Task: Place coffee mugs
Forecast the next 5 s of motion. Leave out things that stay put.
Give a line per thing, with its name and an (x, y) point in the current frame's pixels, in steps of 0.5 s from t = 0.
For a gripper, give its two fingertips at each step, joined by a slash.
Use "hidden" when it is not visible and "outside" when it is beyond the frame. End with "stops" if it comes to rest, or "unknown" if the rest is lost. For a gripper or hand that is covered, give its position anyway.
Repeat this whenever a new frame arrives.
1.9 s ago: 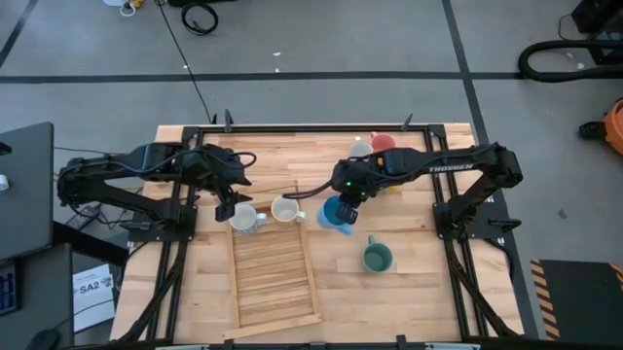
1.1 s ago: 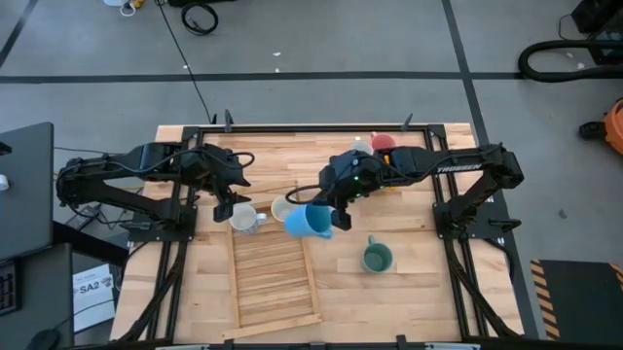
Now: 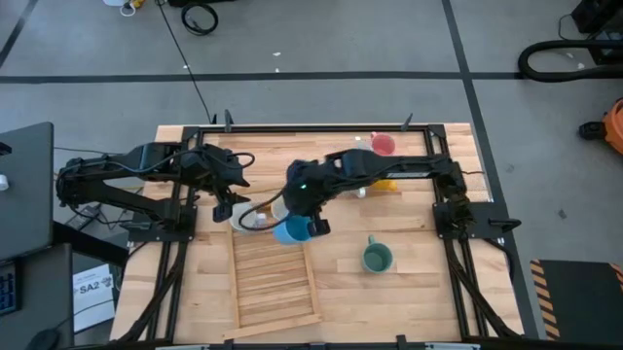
blue mug: (293, 228) (292, 239) (290, 242) (293, 243) (294, 243) (292, 243) (291, 243) stops
robot's right gripper: (293, 214)/(292, 213) (290, 227)/(289, 226) (286, 231)/(285, 229) (287, 232)/(287, 231) (290, 233)/(289, 231) (290, 233)/(288, 231) (288, 233)/(286, 229) (288, 234)/(284, 227) (287, 230)/(284, 223) (297, 224)/(293, 217) (347, 232)/(342, 225)

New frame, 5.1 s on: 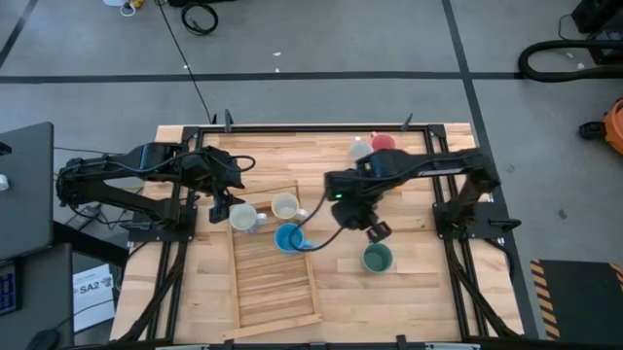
green mug: (377, 257) (377, 257) (377, 257) (377, 257) (376, 258) (370, 265) (368, 268) (366, 271) stops
robot's left gripper: (244, 188)/(245, 202) (244, 188)/(245, 202) (248, 187)/(249, 200) (257, 183)/(258, 197) (257, 183)/(258, 197) (257, 183)/(258, 197) (257, 183)/(259, 196) (258, 182)/(259, 196) (263, 179)/(264, 193) stops
robot's right gripper: (356, 231)/(351, 224) (389, 226)/(385, 220) (393, 230)/(390, 223) (389, 233)/(386, 226) (388, 246)/(386, 239) (381, 264)/(379, 257) (372, 273)/(368, 266) (375, 245)/(372, 238) (374, 249)/(371, 243) (369, 256)/(365, 249) (366, 259)/(363, 252)

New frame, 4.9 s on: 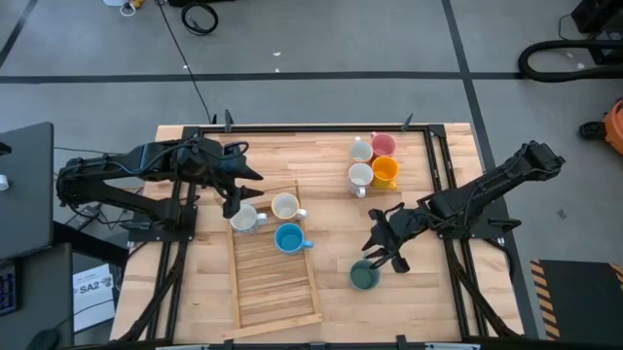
green mug: (364, 273) (364, 273) (364, 273) (364, 273) (365, 272) (365, 267) (348, 250) (327, 233) (312, 231) (309, 233) (308, 234)
robot's left gripper: (263, 179)/(264, 193) (263, 179)/(264, 193) (262, 180)/(263, 194) (262, 180)/(263, 194) (262, 180)/(263, 194) (262, 180)/(263, 194) (262, 180)/(262, 194) (264, 179)/(265, 193) (279, 178)/(280, 192) (297, 200)/(294, 214) (304, 213)/(300, 227)
robot's right gripper: (366, 259)/(363, 251) (365, 258)/(362, 250) (362, 262)/(360, 255) (364, 267)/(362, 260) (363, 266)/(362, 261) (358, 260)/(358, 258) (342, 246)/(340, 245) (324, 229)/(322, 228) (308, 232)/(307, 231) stops

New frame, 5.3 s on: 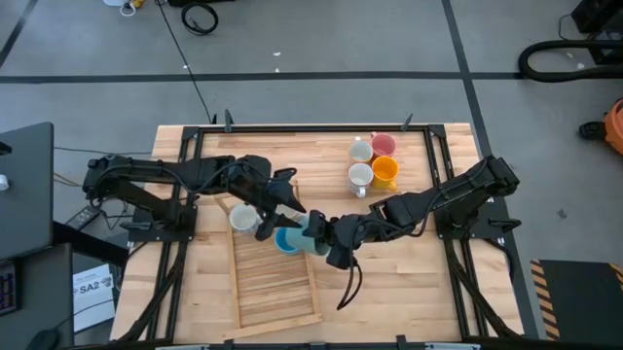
green mug: (307, 234) (305, 235) (304, 235) (304, 235) (304, 234) (303, 232) (295, 227) (274, 212) (249, 210) (247, 224) (244, 233)
robot's left gripper: (305, 213)/(301, 227) (304, 216)/(302, 224) (303, 218)/(302, 222) (303, 218)/(302, 222) (304, 217)/(303, 221) (302, 216)/(301, 220) (294, 209)/(293, 213) (268, 195)/(268, 199) (239, 197)/(240, 202) (231, 217)/(233, 222) (228, 228)/(230, 233)
robot's right gripper: (304, 234)/(303, 234) (302, 234)/(300, 233) (302, 234)/(300, 233) (302, 234)/(300, 233) (304, 234)/(298, 230) (307, 235)/(300, 231) (320, 229)/(314, 223) (329, 221)/(326, 210) (327, 212)/(325, 201) stops

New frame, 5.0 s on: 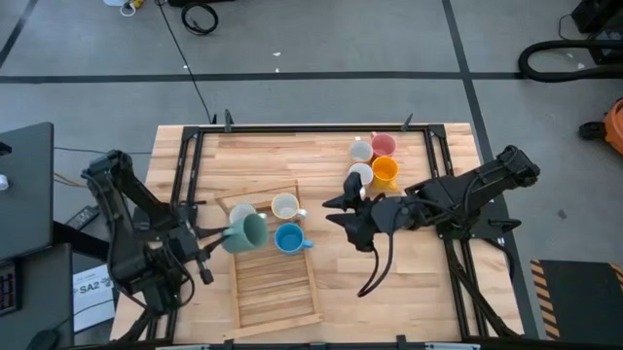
green mug: (244, 233) (248, 236) (251, 241) (252, 243) (253, 242) (256, 245) (256, 250) stops
wooden tray: (270, 260) (270, 260) (270, 260) (270, 260) (270, 260) (273, 260) (279, 260) stops
robot's left gripper: (228, 228)/(230, 233) (230, 230)/(231, 234) (235, 237)/(237, 241) (237, 237)/(238, 241) (237, 236)/(239, 239) (241, 238)/(242, 242) (242, 241)/(243, 246) (242, 247)/(243, 251) (241, 243)/(244, 253) stops
robot's right gripper: (326, 216)/(323, 205) (324, 207)/(321, 195) (323, 202)/(320, 189) stops

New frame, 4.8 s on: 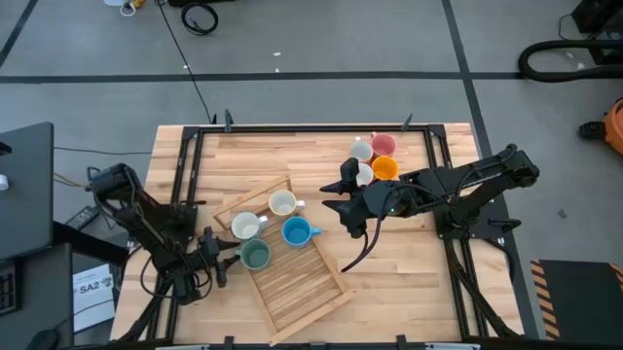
green mug: (254, 254) (254, 254) (254, 254) (254, 254) (253, 251) (244, 240) (241, 235) (244, 235) stops
wooden tray: (282, 260) (282, 260) (282, 260) (282, 260) (281, 259) (269, 253) (265, 252) (267, 253) stops
white mug: (247, 227) (247, 227) (247, 227) (247, 227) (249, 223) (247, 213) (248, 208) (252, 209) stops
cream mug: (284, 204) (284, 204) (284, 204) (284, 204) (287, 204) (287, 202) (289, 203) (294, 206) (299, 209) stops
robot's left gripper: (240, 245)/(244, 255) (236, 246)/(238, 257) (226, 249)/(228, 259) (219, 231)/(225, 238) (222, 216)/(229, 220) (220, 196)/(229, 197) (224, 187)/(233, 190) (230, 185)/(239, 189) (236, 183)/(244, 190) (238, 196)/(245, 203) (238, 196)/(245, 203)
robot's right gripper: (323, 202)/(320, 189) (323, 202)/(320, 189) (329, 214)/(325, 202) (340, 224)/(336, 211) (340, 224)/(336, 211) (340, 224)/(336, 211) (340, 224)/(336, 211) (341, 218)/(338, 205) (351, 201)/(349, 189) (332, 199)/(331, 187) (318, 193)/(318, 181)

